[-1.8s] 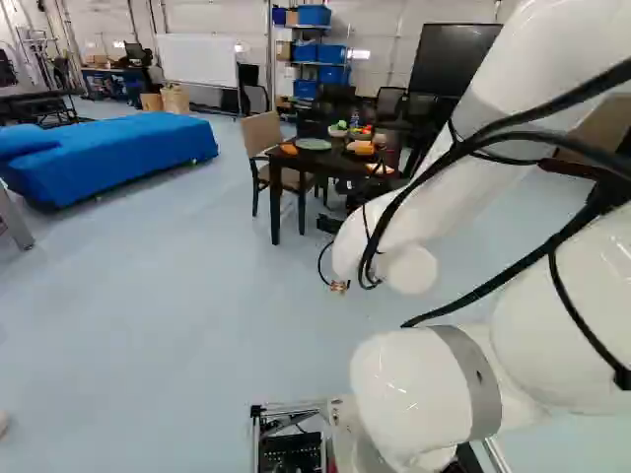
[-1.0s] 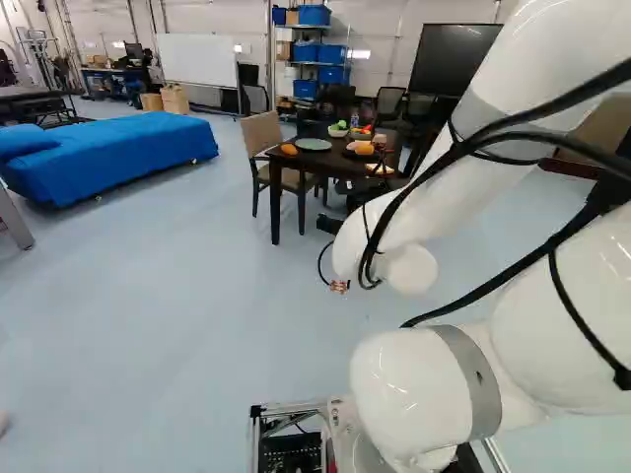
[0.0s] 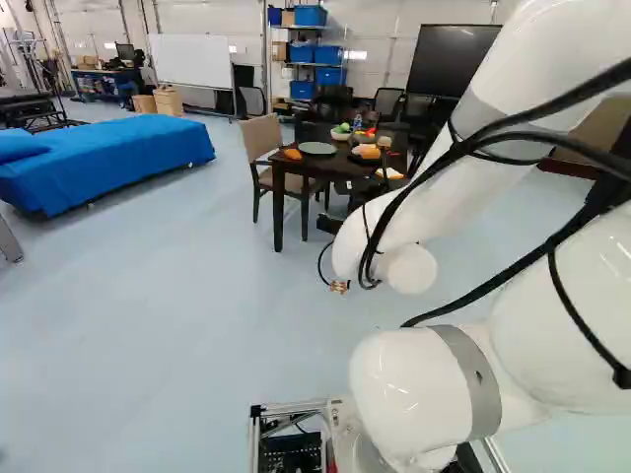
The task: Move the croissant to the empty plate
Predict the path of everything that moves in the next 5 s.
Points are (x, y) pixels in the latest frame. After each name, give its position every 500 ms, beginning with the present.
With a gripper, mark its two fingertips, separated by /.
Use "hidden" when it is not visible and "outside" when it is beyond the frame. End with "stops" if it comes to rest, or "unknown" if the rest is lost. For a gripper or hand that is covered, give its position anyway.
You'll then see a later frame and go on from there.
orange croissant: (293, 154) (300, 160) (306, 166) (301, 173) (295, 182) (292, 192) (289, 202) (294, 211) (297, 216) stops

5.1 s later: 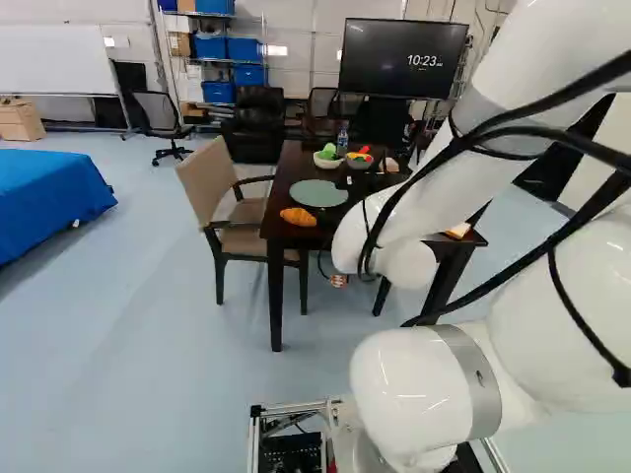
robot's right gripper: (325, 211)/(368, 211) (322, 203)/(363, 202) (310, 201)/(349, 199) (301, 198)/(340, 196) (294, 198)/(332, 192) (288, 199)/(323, 185) (281, 196)/(315, 183) (278, 195)/(313, 185) (274, 193)/(310, 184) (270, 197)/(304, 187) (269, 198)/(302, 189)

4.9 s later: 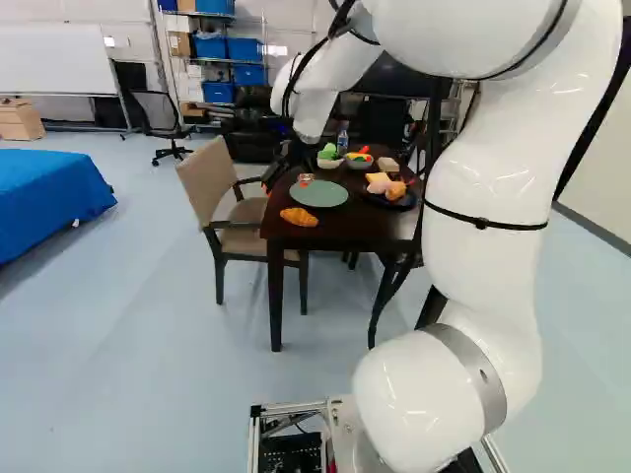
robot's right gripper: (269, 197)/(302, 188) (270, 199)/(302, 192) (275, 200)/(302, 188) (279, 205)/(298, 188) (284, 211)/(294, 191) (285, 212)/(295, 194) (291, 211)/(298, 193) (294, 216)/(300, 198) (293, 223)/(300, 206) stops

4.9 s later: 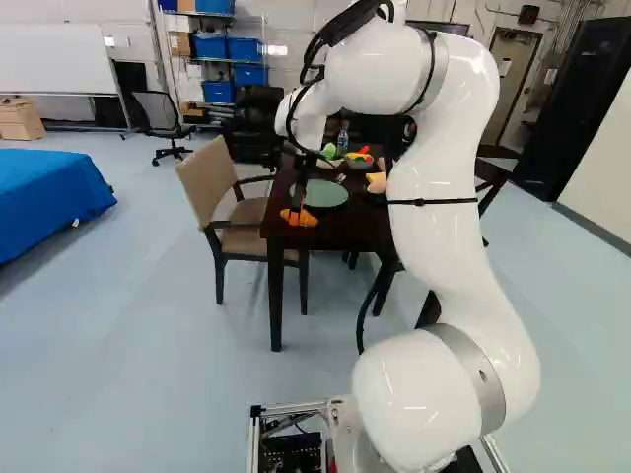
orange croissant: (299, 217) (299, 217) (299, 217) (299, 218) (299, 218) (303, 212) (311, 201) (317, 188) stops
robot's right gripper: (293, 226)/(299, 209) (293, 226)/(299, 210) (294, 226)/(298, 214) (294, 226)/(297, 218) (295, 225)/(297, 218) (296, 221)/(299, 213) (307, 205)/(311, 198) (312, 191)/(315, 183) (317, 186)/(321, 179) (317, 187)/(320, 180) (316, 191)/(320, 185)

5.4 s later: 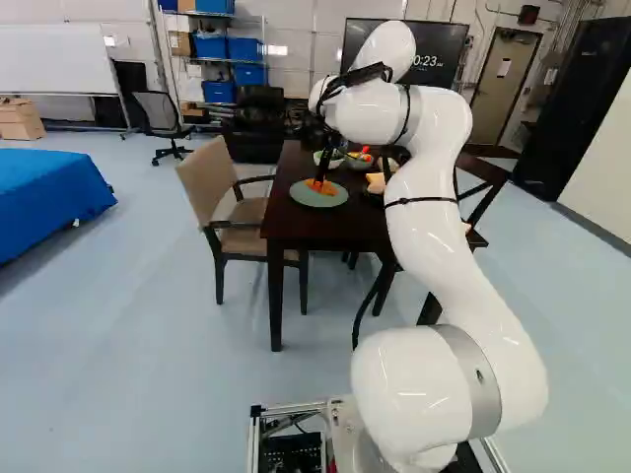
robot's right gripper: (317, 191)/(320, 185) (316, 192)/(322, 181) (316, 188)/(324, 174) (317, 183)/(325, 170) (319, 175)/(326, 164) (320, 171)/(327, 160) (320, 171)/(327, 160) (319, 173)/(329, 161) (318, 177)/(332, 163) (318, 182)/(336, 166) (319, 188)/(342, 171)

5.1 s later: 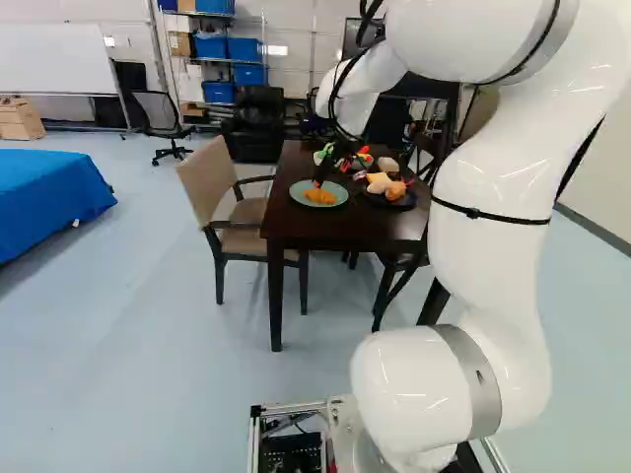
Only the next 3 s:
robot's right gripper: (319, 189)/(344, 172) (320, 195)/(351, 180) (322, 202)/(357, 190) (323, 207)/(362, 200) (324, 212)/(365, 208) (325, 216)/(367, 214) (326, 217)/(368, 217)

